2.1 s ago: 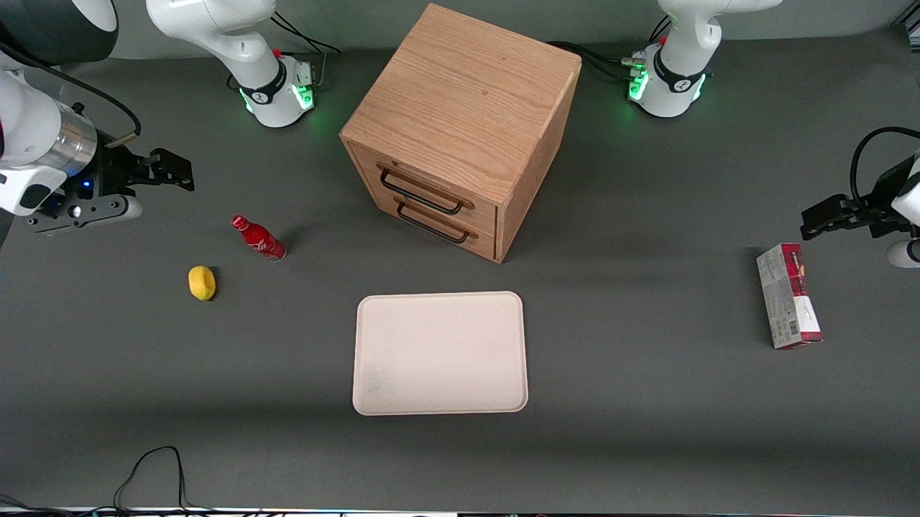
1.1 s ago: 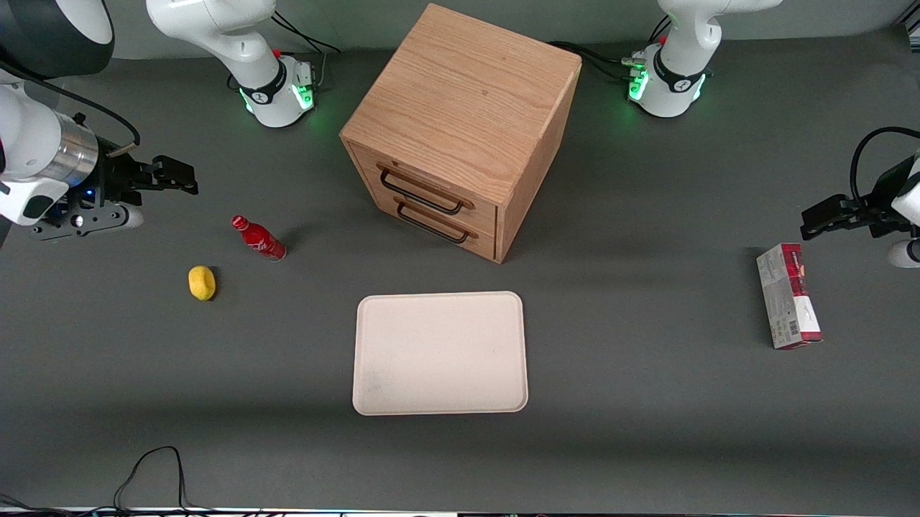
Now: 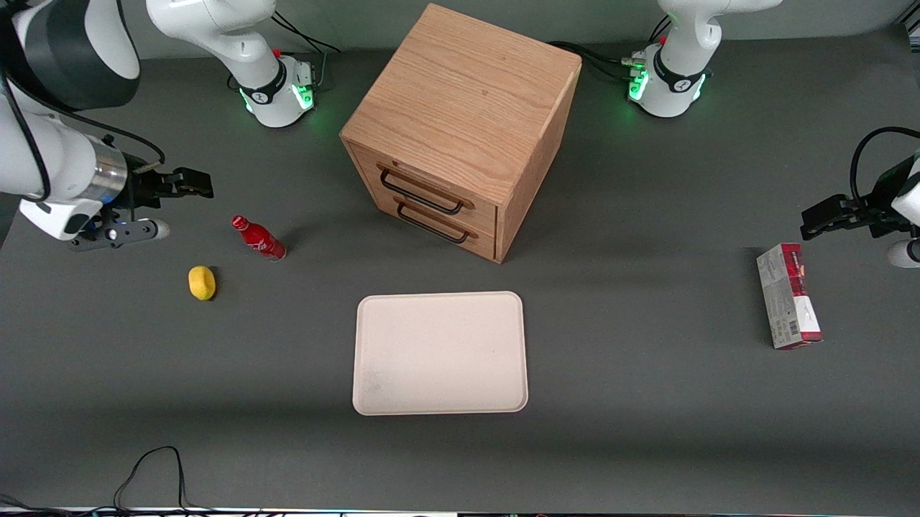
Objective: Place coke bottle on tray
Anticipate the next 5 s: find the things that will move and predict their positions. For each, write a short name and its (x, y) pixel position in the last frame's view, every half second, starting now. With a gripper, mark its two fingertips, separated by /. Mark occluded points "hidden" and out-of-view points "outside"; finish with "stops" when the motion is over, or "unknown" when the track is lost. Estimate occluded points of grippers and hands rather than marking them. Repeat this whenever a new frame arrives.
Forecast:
red coke bottle: (260, 238) (260, 238) (260, 238) (260, 238) (260, 238) (260, 238) (260, 238) (260, 238) (244, 232) (223, 229) (218, 243)
gripper: (162, 202)/(210, 193) (191, 223)/(236, 215) (213, 225)/(253, 218) (222, 227)/(261, 221) (230, 229)/(267, 223) (228, 229)/(266, 223) (229, 229)/(259, 225) (238, 229)/(251, 227) (237, 228)/(250, 227) (177, 206)/(193, 204) (166, 223)/(184, 223)

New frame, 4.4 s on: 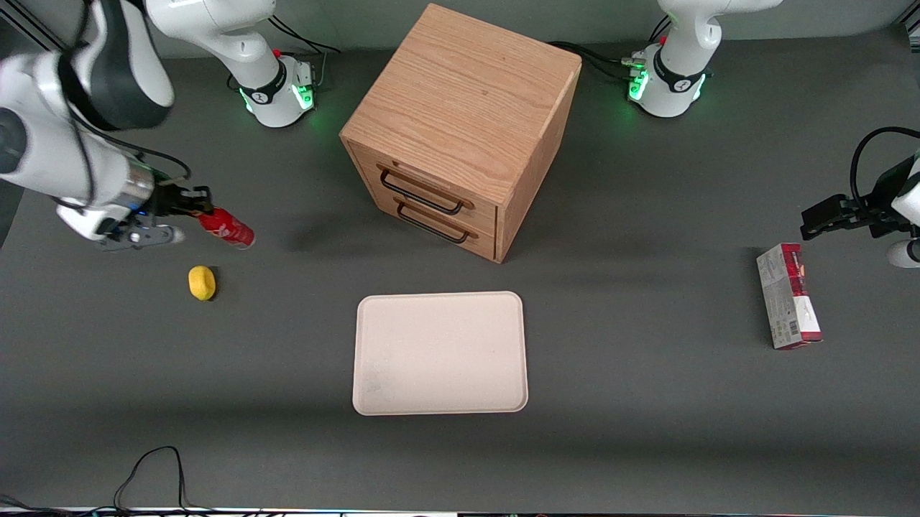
red coke bottle: (224, 225) (219, 240) (214, 255) (255, 294) (299, 329) (339, 359) (363, 376) stops
gripper: (194, 212)/(209, 210) (162, 215)/(180, 214) (172, 241)/(190, 241) (227, 280)/(244, 281) (292, 342)/(307, 346) (329, 356)/(343, 361) (344, 360)/(358, 365) (348, 360)/(361, 365) (352, 359)/(367, 363) (343, 357)/(376, 368) (338, 356)/(379, 369)

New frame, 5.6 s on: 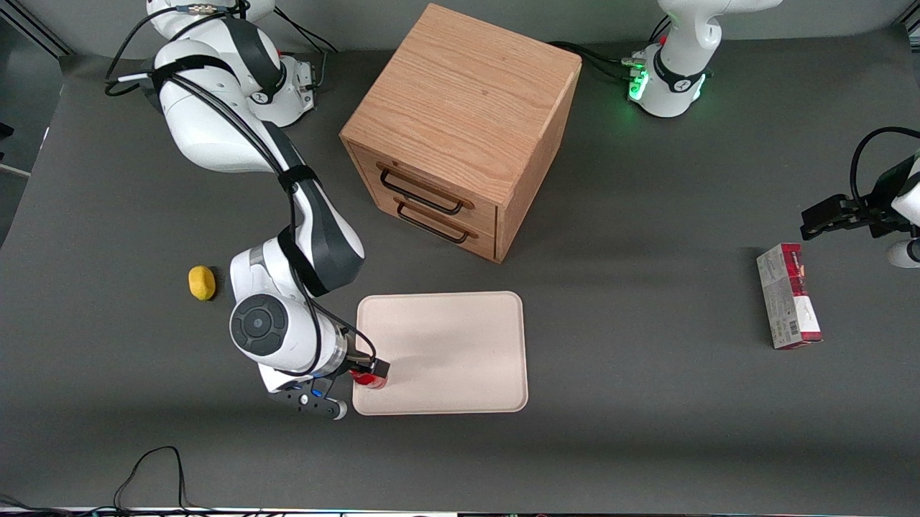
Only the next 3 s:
gripper: (338, 356)/(379, 369) (323, 345)/(366, 357) (255, 304)/(302, 306) (180, 221)/(228, 215) (160, 183)/(210, 173) (153, 176)/(205, 164) unknown

